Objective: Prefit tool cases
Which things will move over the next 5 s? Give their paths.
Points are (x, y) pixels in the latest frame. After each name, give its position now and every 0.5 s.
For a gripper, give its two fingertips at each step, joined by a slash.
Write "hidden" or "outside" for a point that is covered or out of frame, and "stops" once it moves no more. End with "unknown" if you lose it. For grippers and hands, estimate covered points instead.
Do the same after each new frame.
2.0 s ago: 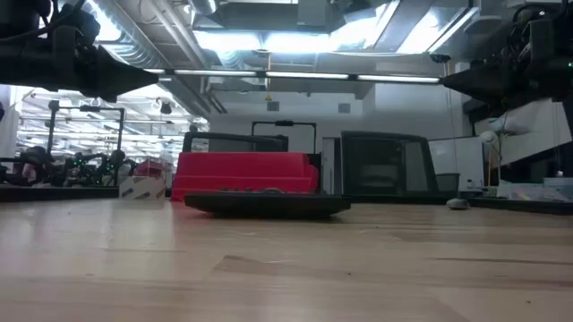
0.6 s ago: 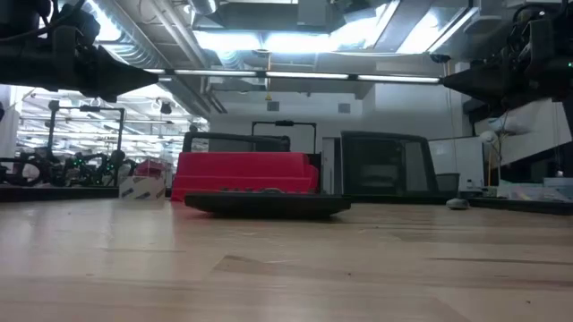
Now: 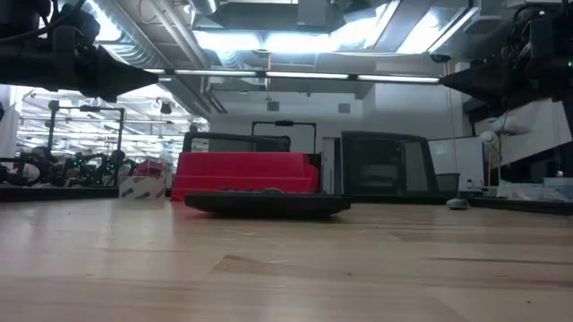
left gripper: (159, 79)/(158, 77) (159, 79)/(158, 77) (159, 72)/(130, 101) (161, 78)/(113, 127) (167, 133)/(140, 155) (173, 188)/(167, 184) (204, 173)/(160, 172) (241, 182)/(165, 182) (238, 200)/(169, 196) (229, 195)/(203, 192) (238, 180)/(226, 177)
right gripper: (440, 81)/(441, 80) (468, 4)/(474, 7) outside outside outside (328, 167)/(335, 165) (310, 178)/(353, 170) (302, 189)/(366, 175) (309, 196)/(369, 184) (320, 195)/(350, 194) (333, 194)/(349, 194)

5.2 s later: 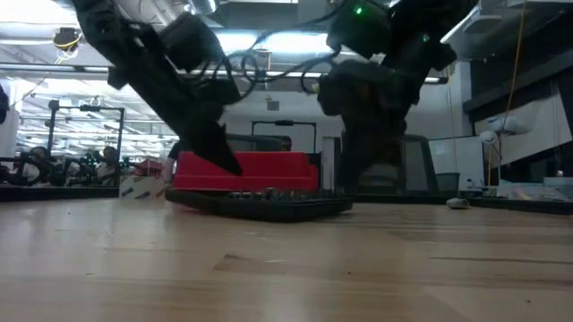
black socket set tray: (261, 206) (261, 206) (261, 206) (254, 206) (247, 207) (260, 206) (279, 206) (290, 206) stops
left gripper: (242, 174)/(235, 171) (197, 151)/(190, 149) (172, 199)/(165, 200) (188, 197)/(173, 198) (204, 195)/(181, 195) (212, 188)/(193, 186) (217, 180)/(207, 177) (217, 164)/(211, 161) (208, 138)/(202, 138) stops
right gripper: (338, 194)/(348, 194) (324, 164)/(331, 163) (325, 187)/(332, 186) (325, 198)/(333, 199) (326, 210)/(335, 211) (332, 204)/(341, 205) (341, 194)/(348, 194) (341, 180)/(350, 180) (329, 159)/(343, 161) (336, 180)/(345, 182) (339, 187)/(348, 188)

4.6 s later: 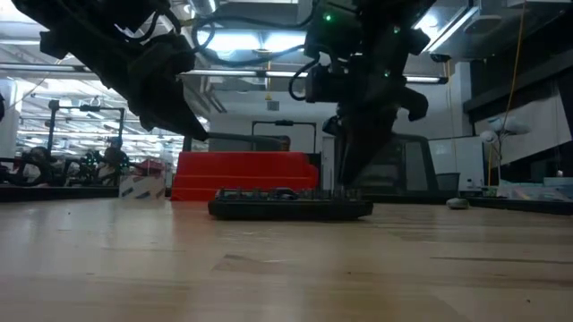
black socket set tray: (290, 206) (290, 206) (285, 206) (277, 206) (272, 205) (272, 205) (272, 205) (272, 205) (272, 205) (282, 205) (289, 205)
small metal bit: (345, 196) (345, 196) (345, 196) (342, 194) (343, 190) (379, 189) (403, 193) (408, 203) stops
small metal bit: (350, 196) (350, 196) (350, 196) hidden (332, 195) (332, 195) (332, 195) (332, 195) (332, 195) (338, 195) (343, 195)
small metal bit: (355, 196) (355, 196) (355, 196) hidden (333, 195) (333, 195) (333, 195) (333, 195) (333, 195) (342, 195) (349, 195)
small metal bit: (359, 196) (359, 196) (359, 196) hidden (334, 195) (334, 195) (334, 195) (334, 195) (334, 195) (345, 195) (354, 195)
left gripper: (208, 138)/(202, 138) (208, 138)/(202, 138) (210, 135)/(185, 134) (223, 129)/(162, 128) (251, 136)/(189, 139) (260, 160)/(197, 159) (267, 166)/(203, 163) (259, 152)/(204, 152) (215, 176)/(201, 174) (206, 192)/(200, 191) (215, 191)/(209, 191)
right gripper: (338, 185)/(346, 186) (339, 188)/(348, 189) (340, 191)/(350, 191) (338, 192)/(347, 192) (340, 189)/(346, 190) (375, 186)/(381, 186) (398, 187)/(404, 187) (393, 189)/(398, 189) (350, 173)/(357, 173) (337, 170)/(345, 171) (335, 174)/(343, 175)

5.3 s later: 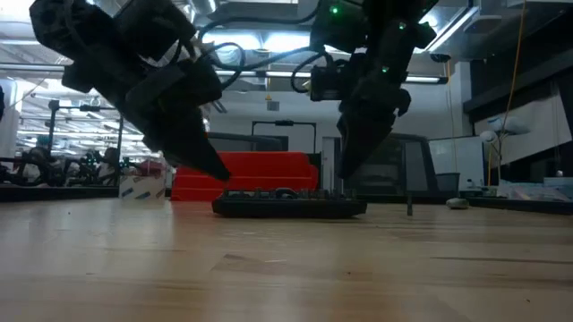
black socket set tray: (289, 205) (289, 205) (288, 205) (286, 205) (281, 205) (274, 205) stops
small metal bit: (343, 195) (343, 195) (343, 195) (340, 194) (333, 190) (322, 183) (356, 182) (401, 197) (408, 202) stops
left gripper: (229, 178)/(223, 177) (244, 168)/(184, 154) (257, 165)/(194, 161) (256, 166)/(194, 162) (260, 172)/(196, 168) (263, 179)/(198, 176) (263, 181)/(198, 179) (260, 184)/(197, 179) stops
right gripper: (338, 178)/(346, 179) (336, 184)/(342, 185) (340, 191)/(346, 191) (338, 192)/(344, 192) (330, 187)/(336, 187) (318, 178)/(323, 179) (352, 178)/(358, 179) (399, 193)/(404, 193) (403, 196)/(409, 196) (394, 187)/(400, 187) (380, 172)/(387, 173)

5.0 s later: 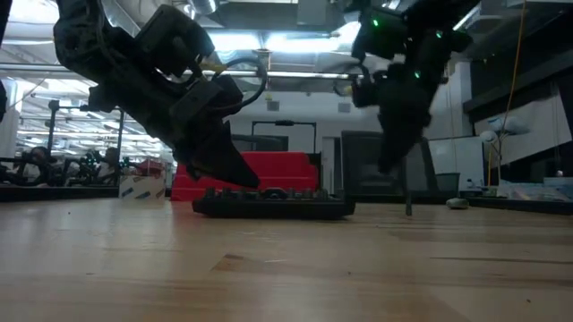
black socket set tray: (273, 205) (273, 205) (273, 205) (290, 206) stops
small metal bit: (340, 196) (340, 196) (340, 196) (355, 196) (358, 196) (358, 196) (358, 196) (369, 185) (394, 176) (430, 195) (423, 198)
small metal bit: (343, 196) (343, 196) (343, 196) (361, 197) stops
left gripper: (259, 186)/(195, 180) (257, 189)/(194, 181) (272, 190)/(201, 185) (283, 160)/(217, 160) (274, 176)/(211, 168) (276, 188)/(212, 177) stops
right gripper: (380, 172)/(387, 173) (349, 170)/(356, 171) (338, 175)/(344, 177) (341, 177)/(348, 179) (347, 183)/(355, 185) (351, 190)/(360, 191) (351, 195)/(359, 195) (364, 183)/(371, 184) (389, 173)/(395, 174) (425, 192)/(431, 192) (416, 197)/(422, 197)

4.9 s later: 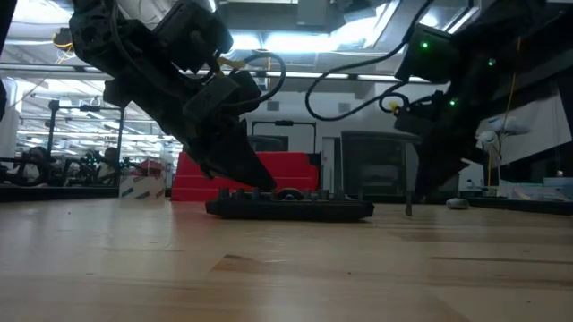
small metal bit: (423, 198) (426, 199) (427, 199) (427, 202) (434, 208) (442, 213) stops
small metal bit: (360, 197) (360, 197) (360, 197) (360, 197) (360, 197) (360, 197) (360, 197) (360, 197) (358, 191) (380, 171) (444, 191)
right gripper: (415, 197)/(422, 197) (419, 198)/(426, 198) (420, 199)/(427, 199) (419, 200)/(431, 202) (400, 172)/(431, 169) (371, 144)/(414, 133) (344, 190)/(351, 192) (348, 193)/(356, 195) (350, 189)/(357, 191) (375, 168)/(381, 170) (438, 187)/(445, 188)

